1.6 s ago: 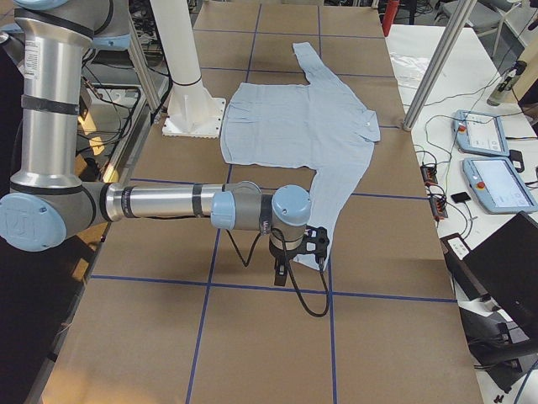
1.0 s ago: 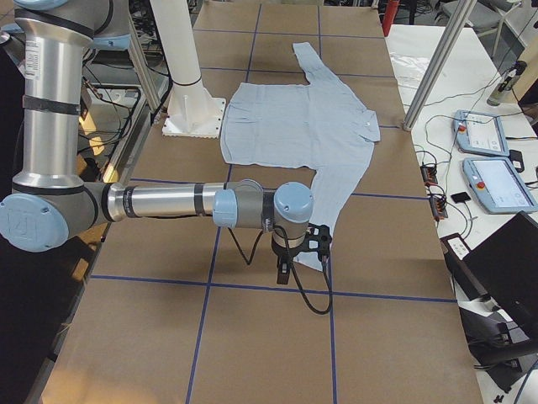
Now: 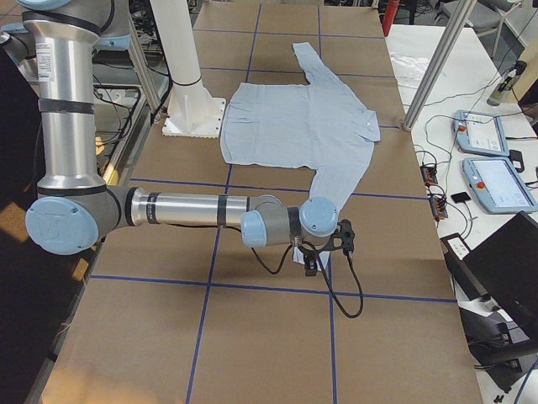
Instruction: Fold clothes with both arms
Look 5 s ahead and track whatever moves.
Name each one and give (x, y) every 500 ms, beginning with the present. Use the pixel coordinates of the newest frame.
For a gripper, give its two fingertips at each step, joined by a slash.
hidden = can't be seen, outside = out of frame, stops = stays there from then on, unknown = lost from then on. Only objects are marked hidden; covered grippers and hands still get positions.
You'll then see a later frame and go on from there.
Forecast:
robot's right gripper: (306, 237)/(308, 266) (310, 242)/(312, 268) (306, 244)/(308, 269) (300, 249)/(303, 273) (300, 249)/(303, 271) (301, 249)/(305, 269) (301, 250)/(304, 268) (304, 253)/(305, 262) (306, 254)/(306, 258) (312, 241)/(313, 241) (333, 180)/(333, 181)

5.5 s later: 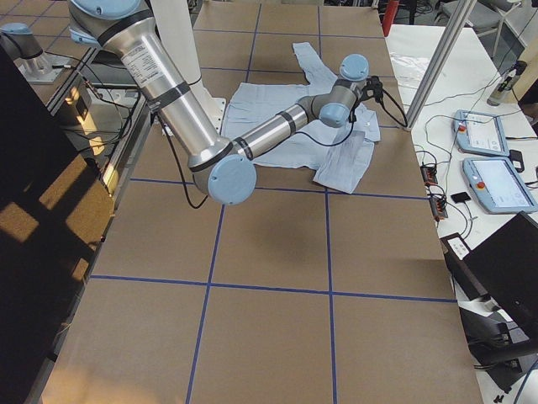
robot's left gripper: outside outside outside outside outside outside outside outside outside outside/(317, 3) (305, 20)/(308, 26)
robot's right gripper: (347, 116)/(347, 117) (348, 91)/(348, 91) (339, 95)/(339, 95) (332, 95)/(334, 99) (339, 80)/(343, 94) (338, 86)/(341, 101) (342, 85)/(345, 100) (342, 87)/(345, 102) (345, 116)/(352, 131) (349, 138)/(357, 156) (347, 141)/(355, 160)

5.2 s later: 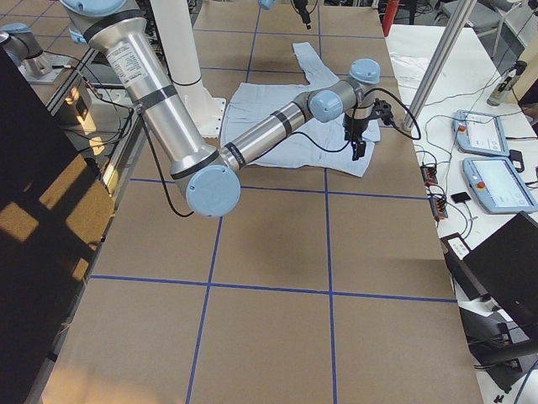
robot's left gripper: (304, 25)/(308, 31) (302, 34)/(305, 40) (300, 42)/(303, 47) (299, 41)/(302, 47) (297, 40)/(300, 46) (296, 43)/(298, 48) stops

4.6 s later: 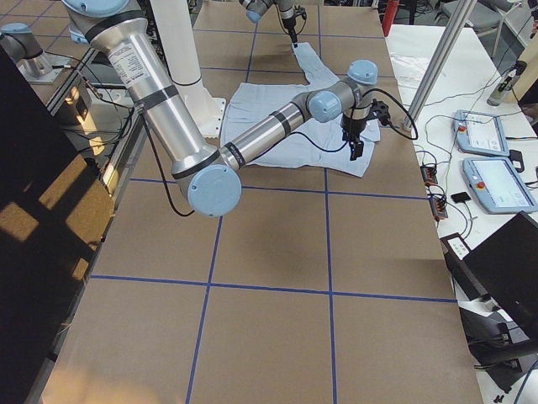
robot's left gripper: (293, 44)/(295, 48) (294, 46)/(295, 48) (294, 44)/(294, 45) (308, 33)/(308, 33) (334, 35)/(334, 36) (342, 58)/(342, 58) (338, 75)/(339, 75) (327, 90)/(328, 90) (329, 103)/(329, 103) (312, 119)/(314, 121) (312, 111)/(315, 113)
robot's right gripper: (345, 141)/(353, 159) (345, 141)/(353, 159) (345, 141)/(353, 159) (345, 142)/(352, 161) (335, 144)/(342, 163) (330, 145)/(337, 164) (330, 146)/(336, 165) (330, 148)/(336, 167) (330, 149)/(336, 168) (330, 147)/(336, 167) (326, 151)/(331, 171)

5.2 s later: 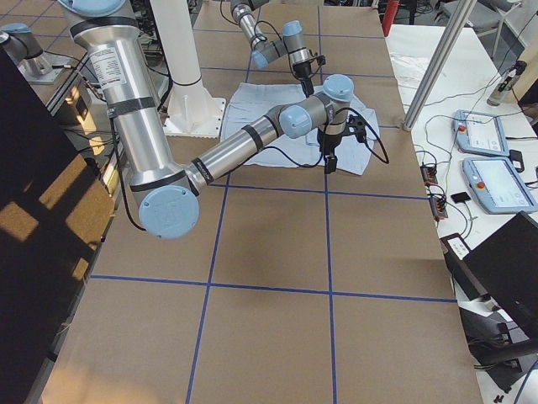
robot's left gripper: (309, 103)/(312, 105) (299, 76)/(301, 80) (290, 58)/(291, 64) (288, 56)/(290, 62) (288, 57)/(290, 63) (288, 57)/(290, 63) (288, 57)/(290, 63) (288, 57)/(289, 63) (288, 57)/(289, 64) (280, 62)/(282, 69) (257, 74)/(260, 82)
robot's right gripper: (322, 152)/(327, 172) (300, 148)/(302, 167) (270, 149)/(270, 167) (246, 150)/(244, 166) (238, 154)/(236, 168) (237, 158)/(235, 167) (236, 161)/(235, 166) (236, 161)/(235, 166) (235, 161)/(235, 161) (235, 157)/(235, 157) (236, 152)/(236, 152)

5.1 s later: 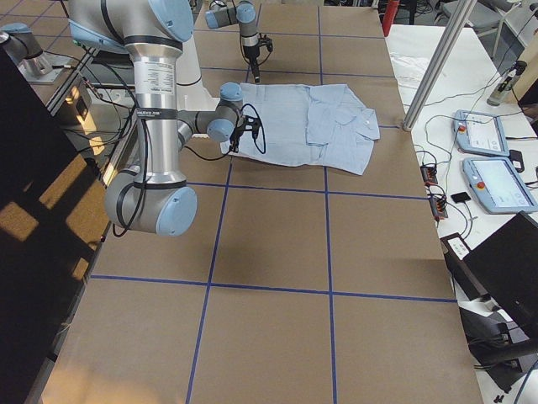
light blue long-sleeved shirt: (303, 126) (303, 126) (303, 126) (304, 126) (304, 126) (307, 126) (309, 126) (312, 125) (316, 125) (321, 125) (326, 125)
robot's left gripper: (255, 75)/(258, 83) (246, 79)/(248, 88) (246, 82)/(248, 90) (246, 83)/(248, 90) (246, 85)/(247, 89) (246, 87)/(247, 87) (247, 86)/(247, 86) (256, 79)/(256, 79) (262, 73)/(262, 73) (262, 70)/(262, 70) (282, 57)/(282, 57)
robot's right gripper: (236, 152)/(236, 152) (236, 150)/(236, 150) (237, 150)/(237, 150) (238, 150)/(238, 150) (240, 149)/(240, 149) (240, 149)/(240, 149) (243, 147)/(243, 147) (249, 143)/(249, 143) (255, 139)/(255, 139) (263, 136)/(263, 136) (282, 128)/(282, 128)

